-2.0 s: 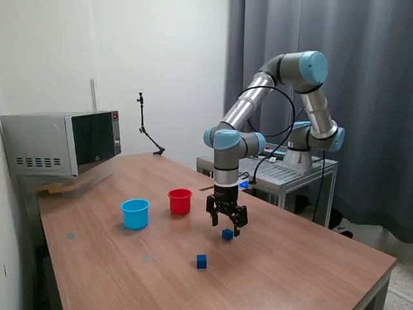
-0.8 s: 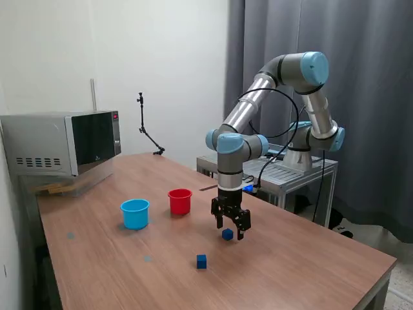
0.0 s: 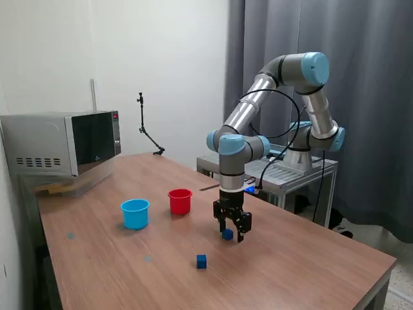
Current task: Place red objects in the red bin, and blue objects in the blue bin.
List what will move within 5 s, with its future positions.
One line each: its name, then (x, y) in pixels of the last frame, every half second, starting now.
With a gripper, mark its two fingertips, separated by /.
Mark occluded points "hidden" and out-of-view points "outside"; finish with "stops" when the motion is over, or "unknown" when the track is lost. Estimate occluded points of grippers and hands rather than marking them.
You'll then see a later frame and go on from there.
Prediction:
blue cube: (227, 234) (229, 236) (216, 222) (191, 196) (169, 182) (152, 185) (141, 190) (140, 194) (139, 197) (139, 197) hidden
gripper: (223, 229)/(242, 240) (231, 238)/(231, 238) (217, 223)/(217, 223) (188, 184)/(188, 184) (170, 188)/(170, 188) (151, 187)/(151, 187) (143, 193)/(143, 193) (142, 199)/(142, 199) (141, 200)/(141, 200) (140, 201)/(140, 201) (138, 194)/(145, 204)

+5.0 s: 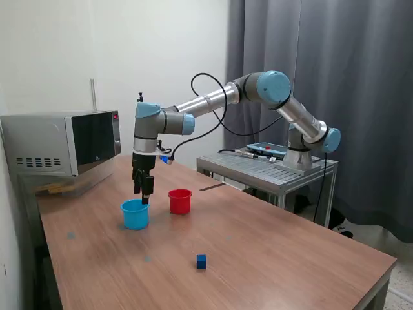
gripper: (138, 194)/(145, 204) (161, 202)/(172, 214) (212, 216)/(222, 232) (231, 224)/(241, 241) (224, 236)/(234, 253) (216, 244)/(224, 262) (207, 249)/(217, 267) (202, 247)/(210, 265) (198, 249)/(205, 267) (200, 250)/(207, 268) (201, 250)/(208, 268)

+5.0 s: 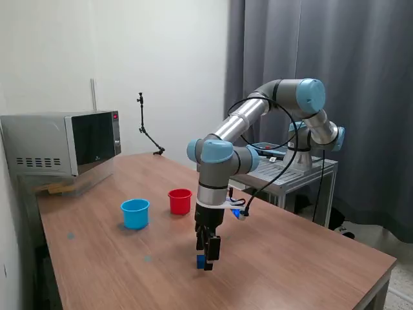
blue cube: (201, 262) (201, 262) (197, 250) (192, 238) (187, 227) (171, 214) (156, 200) (145, 194) (141, 197) (138, 200) (136, 200)
gripper: (201, 250)/(208, 268) (201, 250)/(209, 268) (204, 259)/(207, 265) (206, 263)/(206, 263) (191, 229)/(191, 229) (158, 191)/(158, 191) (151, 188)/(151, 188) (146, 197)/(146, 197) (143, 200)/(143, 200) (139, 202)/(139, 202) (138, 202)/(138, 202)

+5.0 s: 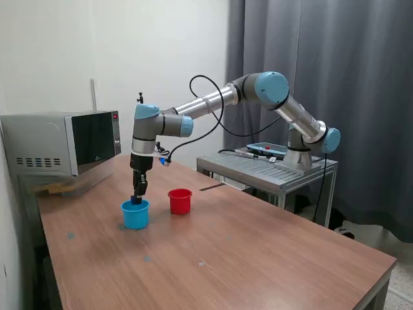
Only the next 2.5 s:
gripper: (138, 202)/(138, 202) (138, 195)/(142, 205) (148, 186)/(153, 196) (175, 171)/(186, 179) (222, 132)/(242, 136) (242, 114)/(263, 116)

